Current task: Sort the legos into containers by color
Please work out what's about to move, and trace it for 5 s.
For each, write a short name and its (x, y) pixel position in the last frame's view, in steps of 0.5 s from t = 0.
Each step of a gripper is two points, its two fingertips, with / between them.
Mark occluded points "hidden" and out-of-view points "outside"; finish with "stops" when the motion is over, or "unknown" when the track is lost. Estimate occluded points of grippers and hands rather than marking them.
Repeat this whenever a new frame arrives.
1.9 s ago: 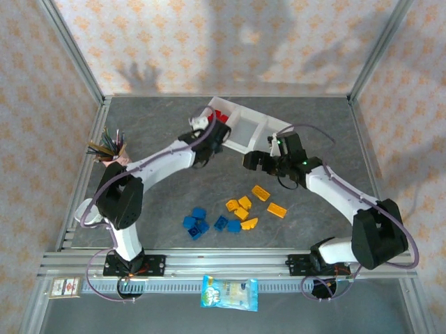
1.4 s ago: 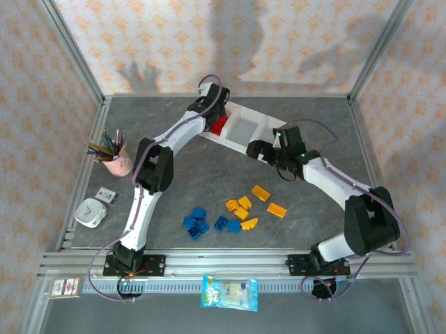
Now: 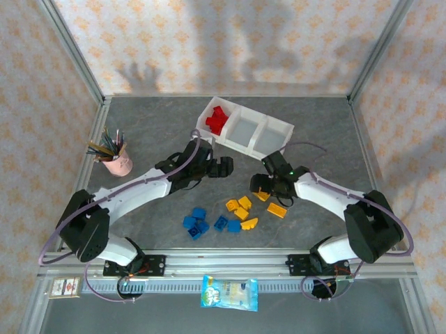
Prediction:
long yellow brick: (261, 193) (261, 193) (261, 193) (263, 192) (251, 158) (247, 133) (247, 127) stops
small yellow brick: (245, 202) (245, 202) (245, 202) (245, 202) (245, 202) (245, 202) (245, 202) (245, 203) (245, 203) (245, 203) (245, 191)
robot's left gripper: (206, 163)/(229, 163) (204, 164)/(227, 163) (204, 164)/(227, 163) (203, 163)/(227, 162) (202, 158)/(225, 156) (192, 144)/(214, 138) (192, 144)/(214, 138) (193, 153)/(215, 148) (191, 174)/(213, 169) (192, 179)/(214, 173) (192, 178)/(214, 173)
robot's right gripper: (255, 187)/(276, 190) (253, 195)/(274, 197) (256, 186)/(272, 187) (259, 187)/(266, 187) (248, 156)/(254, 157) (244, 124)/(249, 125) (241, 115)/(253, 116) (236, 143)/(254, 144) (239, 192)/(258, 190) (242, 202)/(256, 200) (244, 198)/(251, 197)

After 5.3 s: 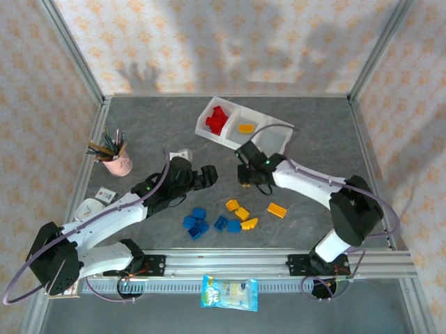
small yellow brick: (245, 182) (242, 129) (240, 134) (239, 138) stops
long yellow brick: (277, 209) (277, 209) (277, 209) (277, 209) (276, 210) (275, 214) (275, 220) (275, 222) (266, 207) hidden (241, 127)
robot's left gripper: (192, 176)/(214, 171) (193, 162)/(215, 155) (193, 158)/(214, 151) (203, 166)/(225, 161) (204, 178)/(226, 173) (204, 179)/(225, 173) (204, 179)/(225, 174) (204, 179)/(226, 174) (205, 176)/(227, 171) (195, 156)/(217, 150) (196, 153)/(218, 148)
robot's right gripper: (243, 176)/(250, 176) (240, 124)/(246, 125) (240, 121)/(254, 123) (258, 151)/(275, 154) (263, 191)/(282, 195) (260, 206)/(279, 210) (264, 215)/(280, 219) (269, 219)/(280, 220) (263, 204)/(270, 205) (251, 144)/(258, 145) (244, 114)/(255, 116)

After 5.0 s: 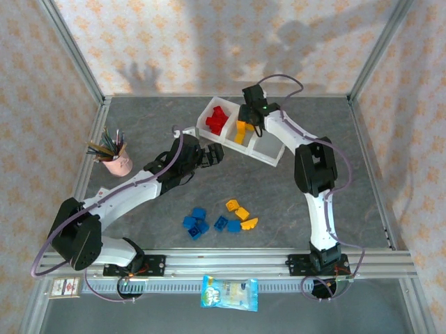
small yellow brick: (232, 205) (232, 205) (232, 205) (232, 205) (232, 205) (232, 201) (230, 184) hidden hidden (239, 130) (239, 130)
robot's left gripper: (196, 153)/(218, 148) (193, 161)/(216, 156) (186, 177)/(208, 172) (179, 182)/(201, 175) (177, 183)/(199, 177) (177, 183)/(199, 176) (178, 181)/(200, 174) (189, 164)/(212, 158) (194, 161)/(216, 156) (189, 175)/(211, 171) (185, 182)/(207, 178)
robot's right gripper: (244, 114)/(255, 116) (241, 140)/(256, 141) (233, 191)/(250, 187) (225, 203)/(241, 197) (226, 205)/(238, 200) (227, 202)/(237, 198) (224, 165)/(233, 164) (235, 119)/(246, 120) (235, 128)/(251, 128) (240, 171)/(257, 169) (238, 206)/(255, 201)

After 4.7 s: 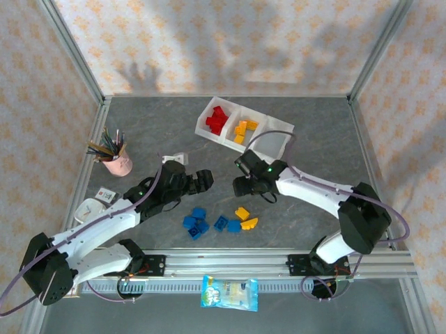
small yellow brick: (242, 213) (242, 214) (244, 215) (242, 193) (243, 171) (246, 147) (248, 133) stops
robot's left gripper: (188, 180)/(209, 175) (185, 184)/(206, 179) (184, 185)/(206, 180) (184, 184)/(206, 179) (186, 173)/(208, 167) (192, 161)/(214, 155) (193, 160)/(215, 155) (192, 175)/(215, 172) (190, 181)/(213, 179) (188, 185)/(211, 183) (187, 185)/(210, 183)
robot's right gripper: (240, 188)/(257, 184) (233, 211)/(251, 204) (238, 212)/(251, 208) (241, 206)/(248, 205) (240, 142)/(247, 142) (242, 113)/(253, 114) (240, 127)/(256, 127) (249, 178)/(268, 179) (248, 206)/(267, 214) (243, 215)/(256, 223) (247, 217)/(253, 220)

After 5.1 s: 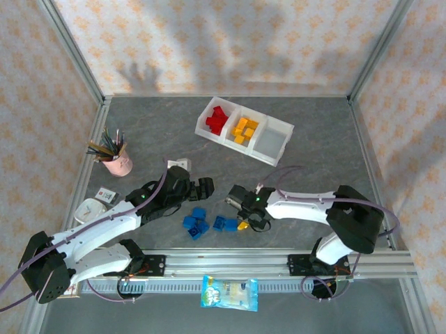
curved yellow brick: (245, 223) (245, 170) (243, 134) (245, 126) (248, 124) stops
robot's left gripper: (187, 185)/(210, 183) (183, 173)/(206, 169) (181, 157)/(205, 151) (181, 152)/(204, 146) (184, 153)/(207, 147) (174, 175)/(196, 169) (169, 185)/(191, 178) stops
robot's right gripper: (247, 216)/(251, 218) (247, 166)/(250, 168) (246, 122)/(248, 123) (249, 108)/(256, 110) (244, 123)/(258, 125) (227, 178)/(245, 175) (222, 214)/(242, 211) (221, 219)/(240, 217) (227, 222)/(244, 221) (226, 223)/(240, 222) (233, 216)/(243, 216)

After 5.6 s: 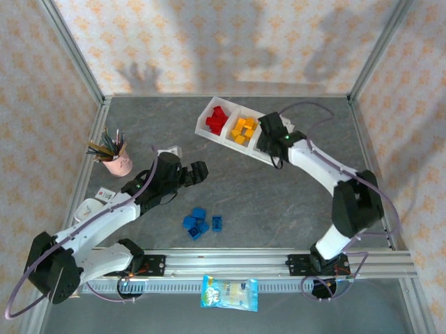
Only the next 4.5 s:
oblong blue brick: (217, 223) (217, 223) (217, 223) (217, 223) (217, 224) (218, 224) (226, 216) (242, 182) hidden hidden
robot's left gripper: (183, 174)/(204, 168) (193, 165)/(214, 159) (183, 168)/(204, 162) (167, 182)/(189, 175) (165, 185)/(187, 176) (165, 186)/(186, 177) (165, 186)/(187, 178) (180, 176)/(201, 169) (195, 163)/(215, 157) (193, 158)/(215, 153)
robot's right gripper: (264, 143)/(273, 146) (263, 128)/(276, 132) (240, 154)/(258, 155) (217, 203)/(236, 200) (210, 217)/(229, 215) (213, 219)/(226, 217) (217, 217)/(225, 216) (250, 160)/(257, 162) (264, 129)/(272, 132) (260, 128)/(274, 132)

